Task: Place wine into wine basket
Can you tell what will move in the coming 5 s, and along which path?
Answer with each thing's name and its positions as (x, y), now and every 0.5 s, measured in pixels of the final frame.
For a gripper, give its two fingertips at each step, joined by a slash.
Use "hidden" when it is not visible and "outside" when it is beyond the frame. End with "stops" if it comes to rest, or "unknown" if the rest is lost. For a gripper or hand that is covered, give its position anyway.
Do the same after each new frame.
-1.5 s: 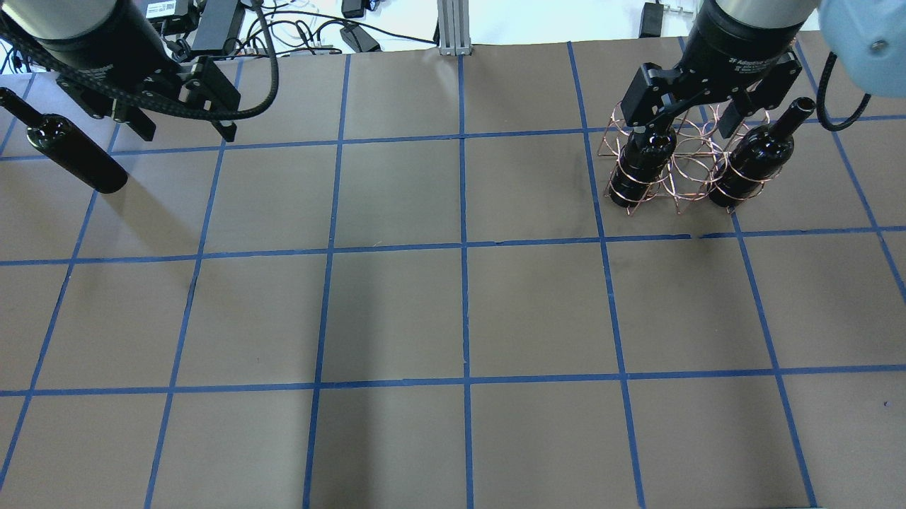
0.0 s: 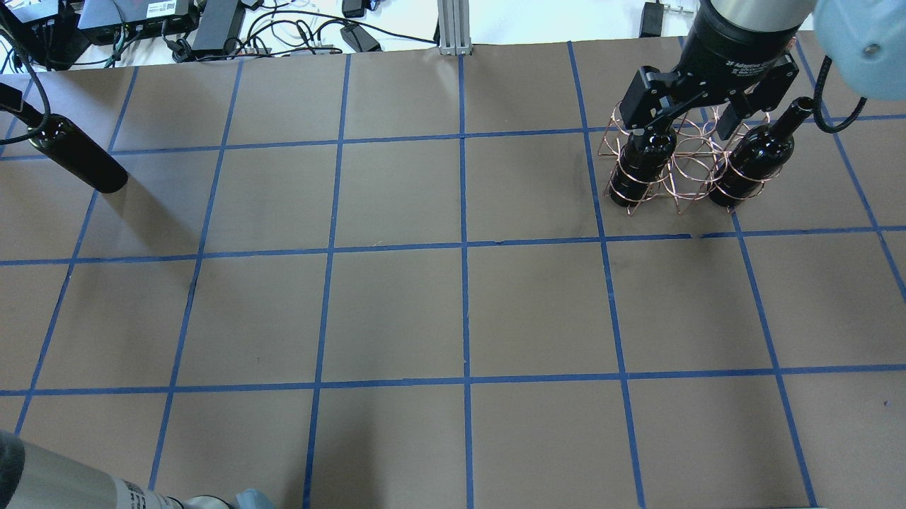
dark wine bottle: (74, 150) (74, 150) (74, 150) (74, 150) (74, 150) (72, 149) (68, 149) (68, 144) (99, 140) (191, 168) (264, 221)
robot's left gripper: outside/(27, 113) outside/(38, 113) outside/(38, 114) outside/(32, 112) (3, 109)/(27, 111) (6, 107)/(28, 109) (7, 103)/(26, 105) (6, 97)/(25, 98) (35, 86)/(56, 86) (132, 113)/(155, 109) (212, 172)/(235, 164)

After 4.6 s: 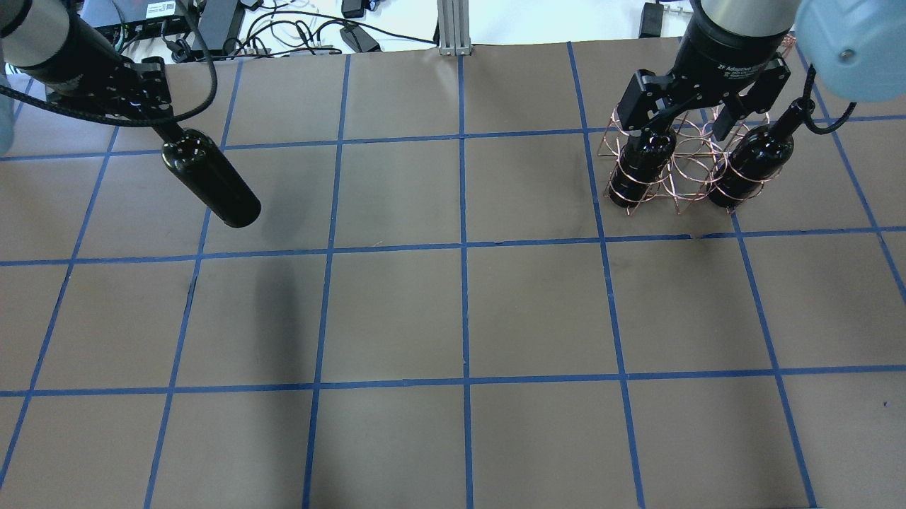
dark wine bottle: (207, 173) (271, 227) (296, 248) (306, 254) (314, 258) (317, 261) (310, 265) (312, 268) (313, 271) (313, 275) (316, 278)
robot's left gripper: (149, 121)/(171, 116) (222, 180)/(245, 172) (251, 206)/(275, 197) (262, 217)/(283, 205) (273, 221)/(292, 207) (276, 225)/(296, 211) (271, 230)/(290, 217) (272, 232)/(292, 219) (274, 235)/(294, 222) stops

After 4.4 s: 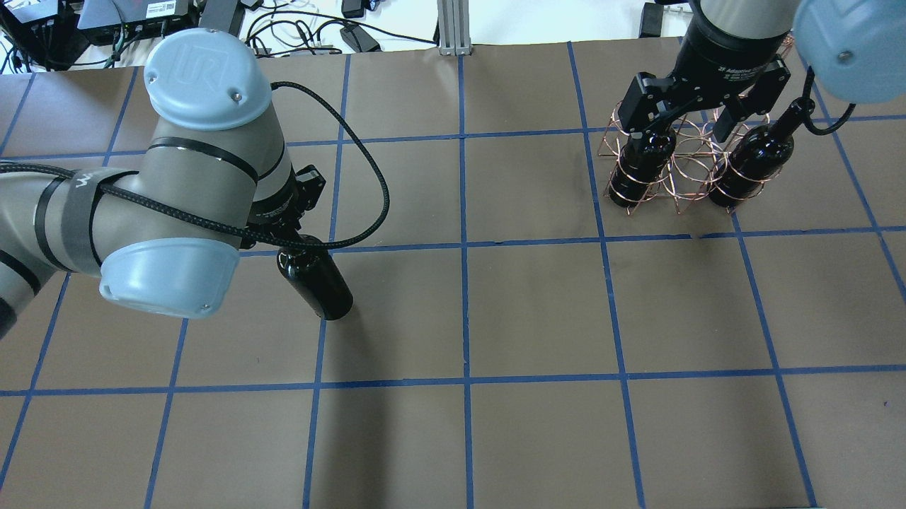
dark wine bottle: (313, 274) (316, 278) (319, 281) (319, 283) stops
robot's left gripper: (274, 237)/(294, 224) (278, 240)/(298, 227) (279, 244)/(299, 231) (279, 246)/(299, 233) (272, 247)/(304, 226) (199, 197)/(252, 169) (8, 177)/(79, 164) outside outside outside outside
robot's right gripper: (641, 146)/(716, 136) (640, 146)/(716, 136) (640, 146)/(716, 136) (639, 146)/(714, 136) (637, 139)/(712, 129) (635, 142)/(709, 132) (630, 146)/(701, 136) (496, 155)/(566, 143) (352, 199)/(425, 189) (288, 256)/(364, 247) (255, 274)/(330, 266)

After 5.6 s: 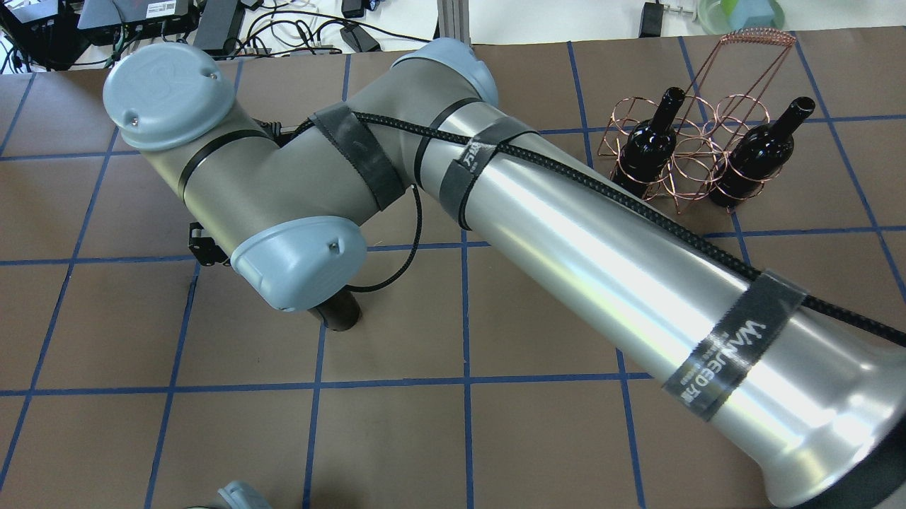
dark wine bottle: (321, 290) (321, 290) (321, 290) (321, 290) (321, 290) (321, 287) (342, 270) (417, 230) (548, 199) (701, 175) (778, 156)
robot's left gripper: outside outside outside outside outside outside outside outside/(18, 157) (57, 165)/(142, 149) (205, 160)/(285, 146) (234, 158)/(311, 148)
robot's right gripper: (251, 267)/(320, 260) (260, 269)/(324, 260) (270, 268)/(324, 260) (274, 267)/(326, 259) (285, 270)/(319, 264) (290, 270)/(313, 266) (310, 251)/(333, 246) (380, 200)/(404, 194) (529, 157)/(554, 149) (708, 122)/(736, 111) (818, 98)/(847, 87)

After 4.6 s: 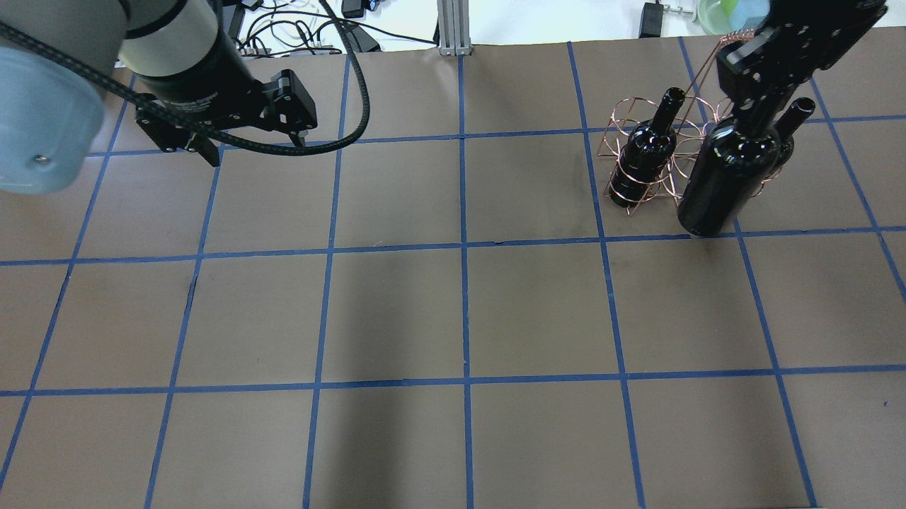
dark wine bottle: (728, 171) (788, 153) (765, 133) (742, 123) (733, 124) (726, 127) (729, 117) (724, 120) (718, 126) (713, 132) (710, 140)
robot's left gripper: (219, 159)/(297, 146) (231, 154)/(308, 146) (203, 146)/(280, 139) (203, 154)/(280, 147) stops
robot's right gripper: (735, 118)/(763, 106) (819, 94)/(847, 83) (789, 75)/(815, 66) (766, 68)/(790, 61) (755, 76)/(779, 69) (749, 85)/(772, 78) (751, 75)/(774, 68) (745, 75)/(768, 68) (738, 80)/(760, 74) (732, 89)/(753, 83) (727, 97)/(748, 91)

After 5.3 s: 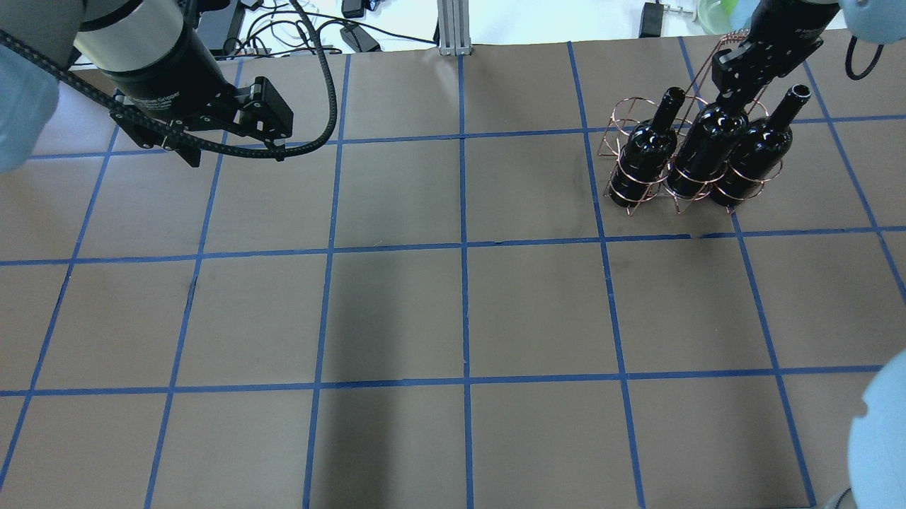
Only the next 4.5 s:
robot's right gripper: (726, 100)/(747, 94) (721, 108)/(741, 102) (717, 116)/(736, 111) (716, 121)/(735, 116) (717, 118)/(749, 110) (735, 89)/(801, 71) (727, 86)/(813, 86) (662, 118)/(750, 117) (643, 132)/(730, 132) (636, 137)/(720, 131)

